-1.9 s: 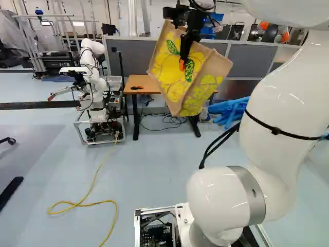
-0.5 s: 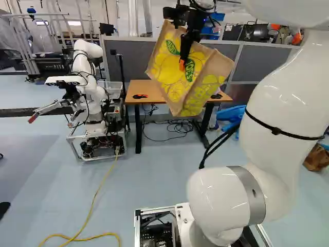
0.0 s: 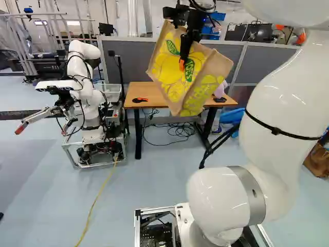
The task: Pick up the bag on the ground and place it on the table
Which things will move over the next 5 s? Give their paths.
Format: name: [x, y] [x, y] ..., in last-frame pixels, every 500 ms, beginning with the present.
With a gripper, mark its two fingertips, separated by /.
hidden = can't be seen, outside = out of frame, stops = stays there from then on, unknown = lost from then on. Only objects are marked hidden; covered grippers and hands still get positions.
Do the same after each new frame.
brown paper bag with lemon print: [188, 70] [188, 70] [188, 70] [188, 70] [188, 70] [188, 70] [187, 70] [186, 71] [182, 74] [178, 75] [174, 79]
robot's right gripper: [182, 70]/[182, 70] [182, 70]/[182, 70] [182, 70]/[182, 70] [182, 70]/[182, 70] [182, 70]/[182, 70] [182, 70]/[182, 70] [181, 70]/[182, 70] [181, 70]/[182, 70] [177, 75]/[178, 75] [173, 74]/[173, 74] [170, 78]/[170, 78]

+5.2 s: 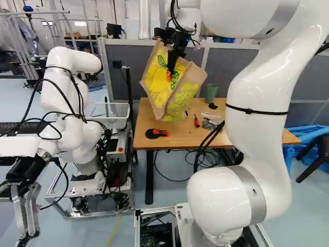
brown paper bag with lemon print: [172, 81] [171, 88] [173, 93] [175, 97] [171, 98] [167, 98] stops
robot's right gripper: [169, 80]/[169, 80] [168, 86]/[168, 86] [170, 92]/[170, 92] [173, 96]/[173, 96] [169, 94]/[169, 94] [167, 97]/[167, 97] [165, 97]/[169, 96] [161, 91]/[175, 89] [161, 85]/[175, 83] [161, 79]/[176, 77] [161, 74]/[177, 71]

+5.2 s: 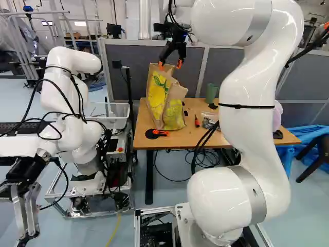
brown paper bag with lemon print: [166, 98] [166, 98] [166, 98] [166, 97] [165, 94] [163, 90] [163, 87] [162, 83] [162, 82] stops

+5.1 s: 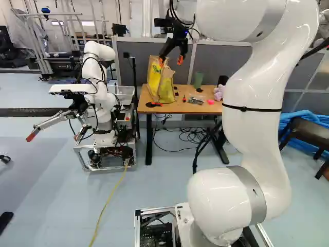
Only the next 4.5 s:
robot's right gripper: [162, 67]/[178, 65] [162, 71]/[179, 67] [163, 76]/[180, 72] [164, 82]/[182, 77] [166, 88]/[184, 84] [167, 95]/[187, 92] [168, 101]/[189, 98] [169, 106]/[191, 104] [170, 109]/[192, 108] [170, 111]/[192, 110]

